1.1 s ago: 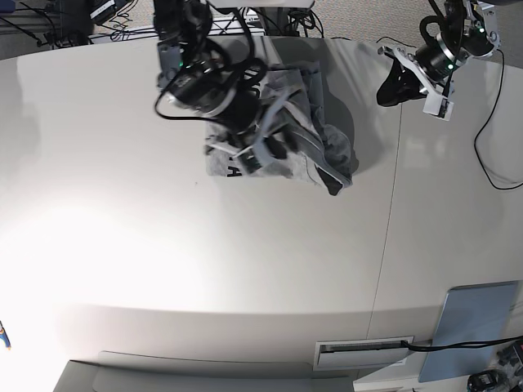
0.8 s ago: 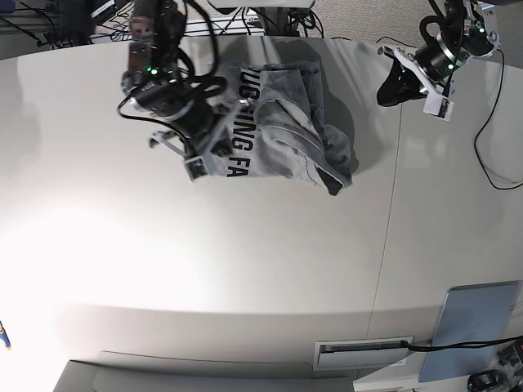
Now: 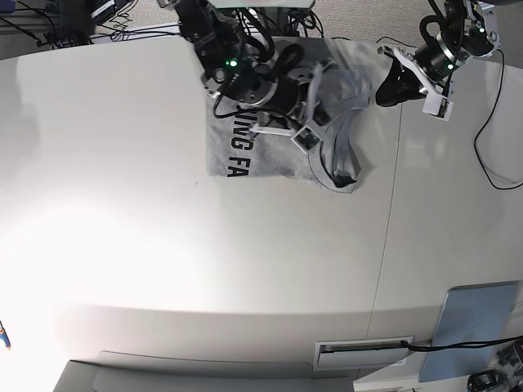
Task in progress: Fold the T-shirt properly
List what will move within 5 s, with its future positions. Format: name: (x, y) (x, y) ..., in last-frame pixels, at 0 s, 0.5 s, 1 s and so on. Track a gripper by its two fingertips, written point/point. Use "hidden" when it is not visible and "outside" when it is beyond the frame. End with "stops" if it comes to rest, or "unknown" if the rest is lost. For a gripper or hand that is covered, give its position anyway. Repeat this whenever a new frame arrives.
gray T-shirt with black lettering: (283, 123) (283, 124) (284, 128) (293, 146) (291, 147) (291, 147) (303, 147) stops
robot's left gripper: (383, 105)/(382, 105) (325, 94)/(324, 93) (313, 97)/(313, 97) (346, 157)/(345, 156) (352, 164)/(351, 164) (362, 131)/(361, 130) (365, 154)/(364, 154) (395, 137)/(394, 137) (437, 76)/(436, 76) (425, 13)/(424, 13) outside
robot's right gripper: (326, 114)/(326, 114) (229, 155)/(228, 156) (213, 151)/(212, 152) (237, 106)/(237, 106) (213, 134)/(212, 134) (196, 132)/(196, 133) (235, 105)/(234, 105) (225, 108)/(224, 108) (166, 85)/(166, 85) (127, 10)/(127, 11) outside

